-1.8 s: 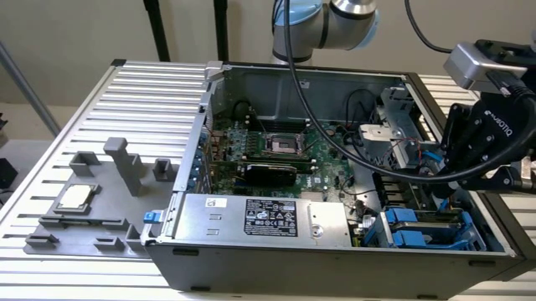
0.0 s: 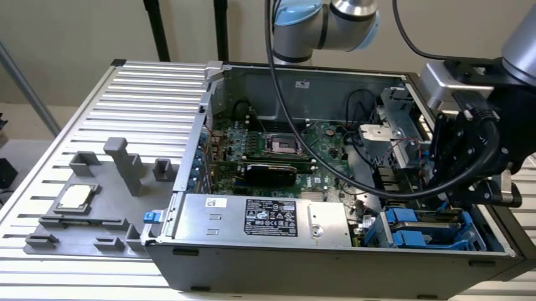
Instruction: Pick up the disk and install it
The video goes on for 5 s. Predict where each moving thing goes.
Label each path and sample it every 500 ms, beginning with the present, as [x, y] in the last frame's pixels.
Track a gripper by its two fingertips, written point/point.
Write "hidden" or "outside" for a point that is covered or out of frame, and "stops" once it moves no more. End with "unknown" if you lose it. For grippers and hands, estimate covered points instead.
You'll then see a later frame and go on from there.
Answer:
black robot gripper: [425, 200]/[435, 203] [423, 204]/[433, 207] [422, 208]/[432, 211] stops

